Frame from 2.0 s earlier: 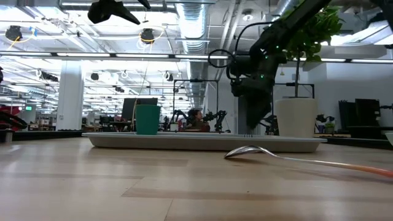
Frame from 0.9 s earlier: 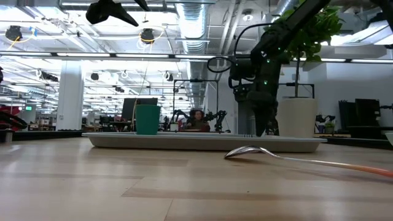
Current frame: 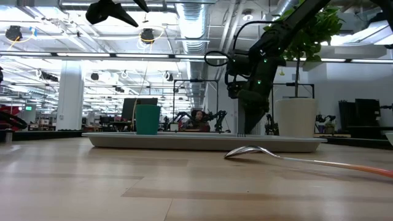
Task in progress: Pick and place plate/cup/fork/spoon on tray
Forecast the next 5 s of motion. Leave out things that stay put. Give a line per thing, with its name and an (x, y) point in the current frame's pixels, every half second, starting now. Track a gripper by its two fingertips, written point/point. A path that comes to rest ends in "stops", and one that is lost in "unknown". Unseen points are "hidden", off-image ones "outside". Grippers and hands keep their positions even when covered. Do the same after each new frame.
robot's left gripper: (139, 25)/(148, 13) (139, 25)/(148, 13) (138, 27)/(147, 14) (138, 27)/(147, 14) (138, 26)/(147, 13) (141, 33)/(151, 20) (143, 32)/(154, 19) (143, 32)/(154, 19) (143, 32)/(154, 19) (145, 26)/(155, 11) (140, 15)/outside
robot's right gripper: (247, 132)/(247, 132) (249, 126)/(249, 127) (252, 135)/(252, 135) (245, 133)/(246, 133) (254, 123)/(255, 124) (269, 92)/(270, 94) (251, 128)/(254, 128) (246, 139)/(249, 139) (258, 133)/(261, 134) (279, 91)/(280, 95) (275, 93)/(277, 99)

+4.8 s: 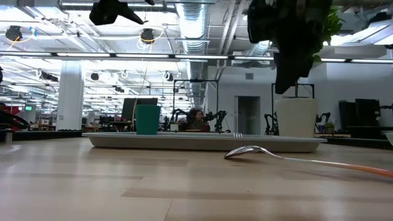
orange-handled spoon: (310, 161) (310, 161) (310, 161) (312, 159) (307, 109) hidden hidden hidden hidden hidden hidden
robot's left gripper: (144, 22)/(153, 6) outside outside outside outside outside outside outside outside outside outside
robot's right gripper: (277, 90)/(278, 95) (281, 114)/(283, 119) (273, 138)/(278, 143) (280, 172)/(285, 171) (279, 152)/(279, 153) outside outside outside outside outside outside

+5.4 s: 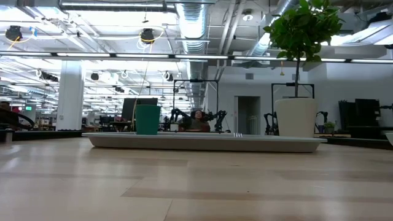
metal fork: (238, 136) (238, 136) (238, 136) (238, 136) (238, 136) (238, 136) (238, 136) (238, 136) (231, 136) stops
orange-handled spoon: hidden hidden hidden (231, 45) (251, 94) (258, 120) (259, 120) (255, 131) (261, 136) stops
robot's left gripper: outside outside outside (200, 36)/(200, 36) (235, 79)/(235, 79) (245, 101)/(245, 101) (246, 102)/(246, 102) (251, 101)/(250, 101) (252, 73)/(252, 67) outside outside
robot's right gripper: outside outside outside outside outside outside outside outside (313, 20)/(314, 27) (239, 62)/(242, 65) (224, 135)/(225, 135)

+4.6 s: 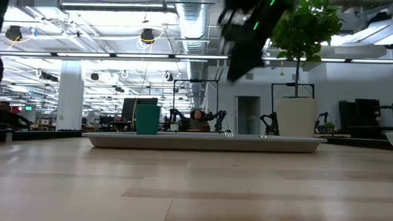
grey tray: (204, 142) (204, 142) (205, 142) (207, 142) (208, 142) (208, 142) (214, 142) (219, 142) stops
metal fork: (230, 136) (230, 136) (230, 136) hidden (243, 136) (243, 136) (246, 136) stops
orange-handled spoon: (263, 137) (263, 137) (263, 137) (264, 137) (265, 137) (265, 137) (268, 137) stops
robot's left gripper: outside outside outside (146, 30)/(146, 30) (152, 81)/(152, 80) (142, 116)/(142, 116) (132, 148)/(132, 148) stops
robot's right gripper: (228, 80)/(232, 82) (220, 134)/(221, 134) (226, 140)/(226, 140) (237, 143)/(238, 143) (238, 128)/(238, 128) (236, 131)/(237, 131) (238, 131)/(238, 131) (254, 146)/(254, 146) (250, 141)/(250, 140) (235, 131)/(235, 131) (240, 132)/(241, 132)

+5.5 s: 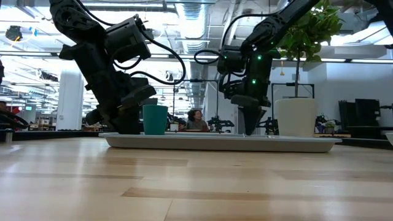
grey tray: (220, 142) (220, 142) (221, 142) (222, 142) (222, 142) (222, 142) (222, 142) (224, 142) (227, 142) stops
metal fork: (247, 136) (254, 136) (260, 136) (262, 136) (264, 136) stops
orange-handled spoon: (271, 137) (275, 137) (278, 137) (279, 137) (279, 137) (279, 137) (279, 137) (281, 137) (283, 137) stops
robot's left gripper: (133, 151)/(133, 151) (134, 151)/(134, 151) (135, 150)/(135, 150) (136, 150)/(136, 150) (136, 150)/(136, 150) (136, 150)/(136, 150) (136, 150)/(136, 150) (141, 136)/(144, 134) (135, 126)/(140, 123) (129, 128)/(129, 128) (129, 128)/(130, 128)
robot's right gripper: (249, 133)/(249, 133) (237, 133)/(238, 133) (240, 139)/(241, 139) (262, 121)/(262, 120) (280, 128)/(280, 128) (275, 133)/(275, 133) (269, 131)/(269, 131) (291, 87)/(292, 87) (318, 93)/(320, 94) (350, 131)/(352, 130) (338, 134)/(340, 134)

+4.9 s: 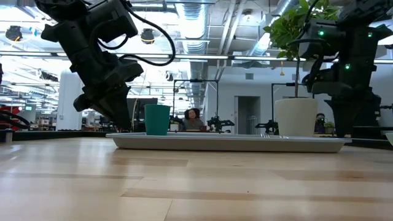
grey tray: (228, 142) (228, 142) (222, 142) stops
pale green plate: (391, 139) (391, 139) (391, 139) (391, 139) (391, 139) (390, 139) (358, 128) (322, 115) (271, 95) (235, 81) (215, 74)
robot's left gripper: (129, 128)/(130, 128) (130, 128)/(130, 128) (128, 129)/(128, 129) (129, 127)/(129, 126) (152, 82)/(155, 76) (154, 77)/(161, 58) (153, 78)/(161, 58) (172, 59)/(183, 34) (178, 56)/(187, 34) (174, 61)/(184, 39) (167, 69)/(168, 68)
robot's right gripper: (339, 135)/(341, 135) (341, 142)/(342, 142) (333, 141)/(334, 141) (335, 130)/(336, 130) outside outside outside (350, 97)/(350, 97) (300, 88)/(301, 88) (266, 72)/(266, 73) (261, 73)/(262, 74)

